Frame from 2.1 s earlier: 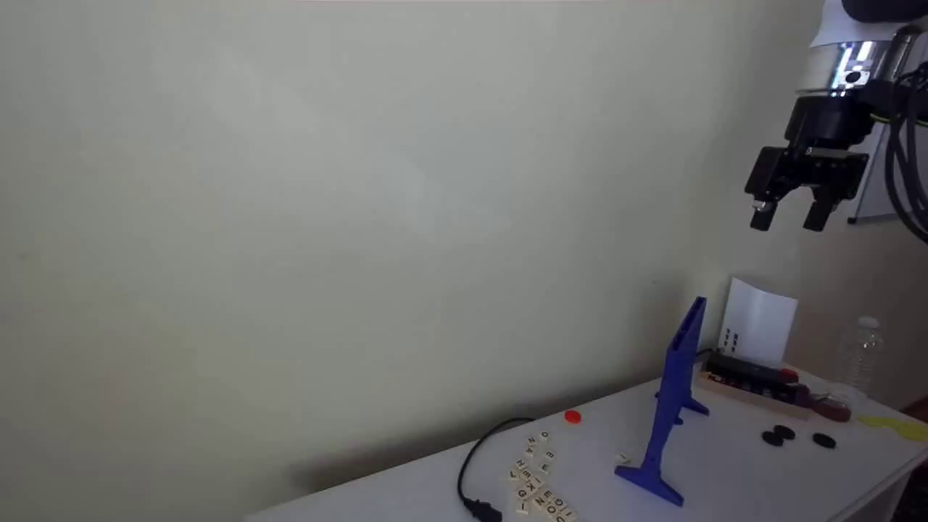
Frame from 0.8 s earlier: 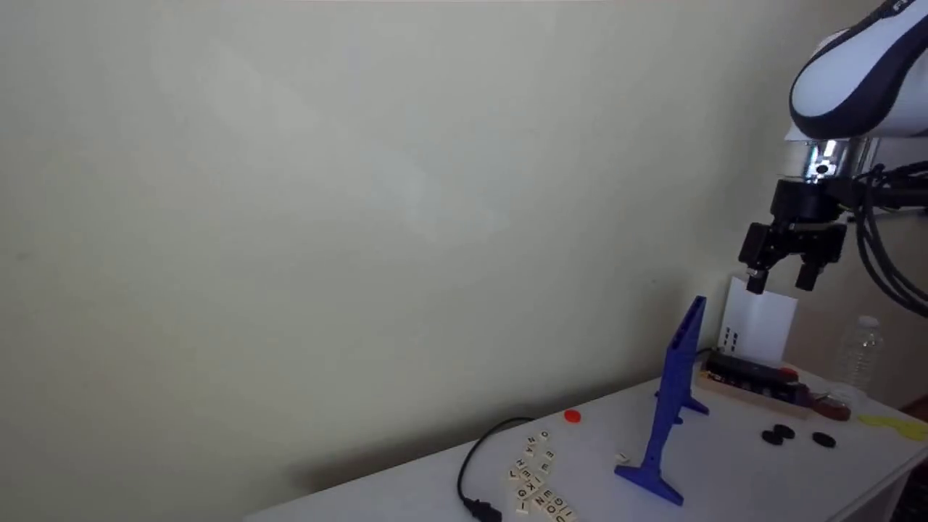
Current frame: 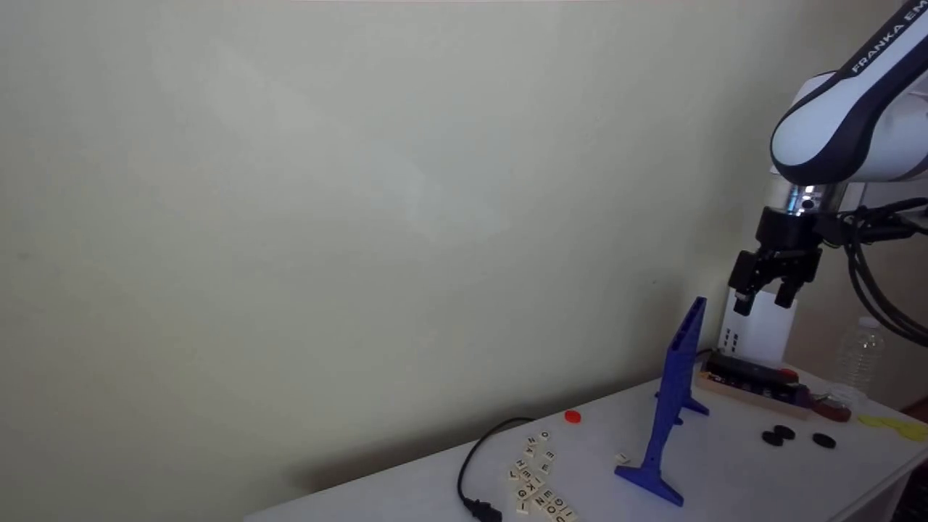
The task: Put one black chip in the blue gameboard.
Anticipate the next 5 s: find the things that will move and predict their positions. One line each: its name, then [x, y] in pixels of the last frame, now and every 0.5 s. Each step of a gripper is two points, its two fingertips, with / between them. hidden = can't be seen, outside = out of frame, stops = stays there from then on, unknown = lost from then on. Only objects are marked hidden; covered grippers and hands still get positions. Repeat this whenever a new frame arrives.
gripper: [781, 305]/[742, 312] [791, 320]/[754, 329] [800, 352]/[771, 365] [789, 381]/[764, 396] [777, 399]/[755, 416] [775, 417]/[754, 434] [771, 423]/[750, 441] [771, 429]/[752, 446] [775, 435]/[760, 452] stops

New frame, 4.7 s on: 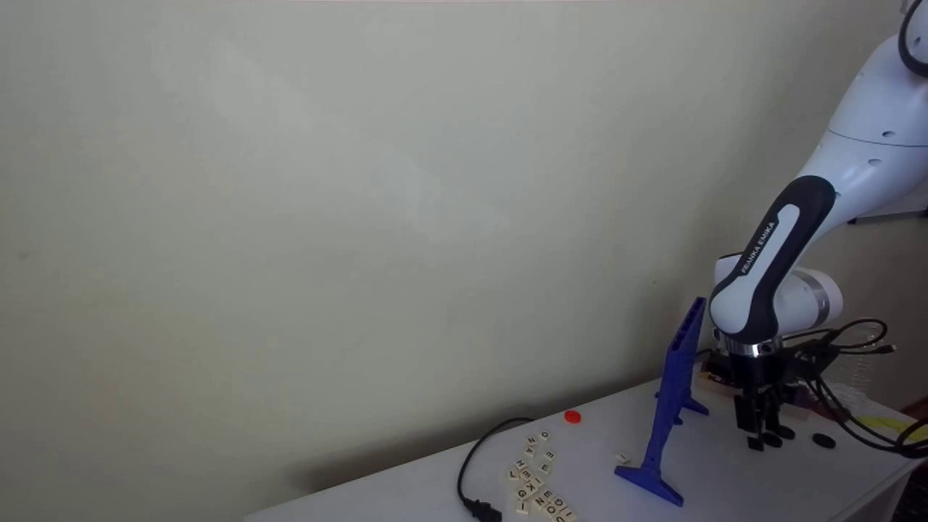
black chip: [771, 438] [770, 441] [768, 440] [764, 419] [754, 381] [740, 351] [726, 321] [721, 300] [719, 294] stops
gripper: [774, 430]/[758, 448] [770, 435]/[761, 444] [768, 435]/[762, 442] [763, 417]/[756, 424] [759, 370]/[752, 376] [743, 337]/[736, 342] [723, 311]/[716, 315] [723, 296]/[717, 299] [722, 289]/[716, 293] stops

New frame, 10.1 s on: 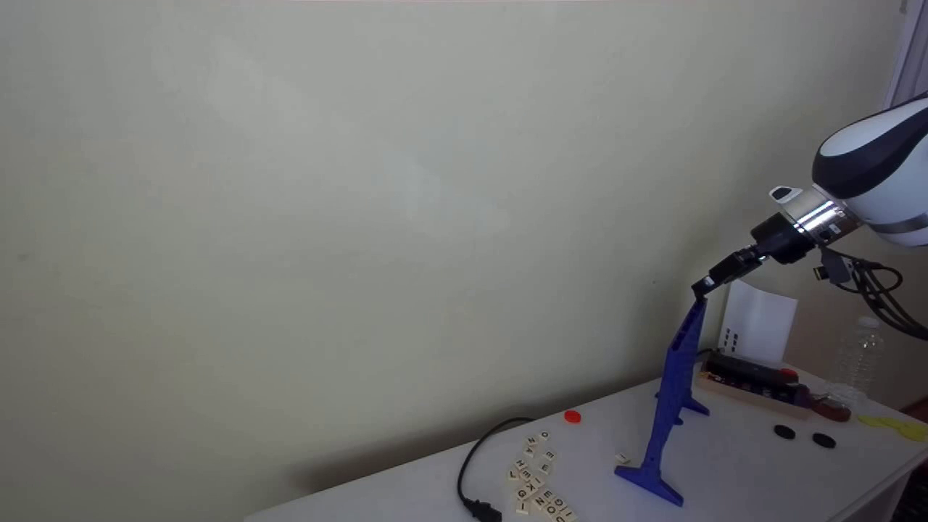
gripper: [701, 292]/[696, 292] [702, 294]/[698, 295] [702, 295]/[697, 295] [702, 295]/[697, 295] [703, 295]/[698, 297] [706, 296]/[700, 298] [714, 295]/[702, 298] [703, 285]/[692, 287] [709, 271]/[695, 268] [737, 264]/[717, 258] [767, 274]/[743, 272]

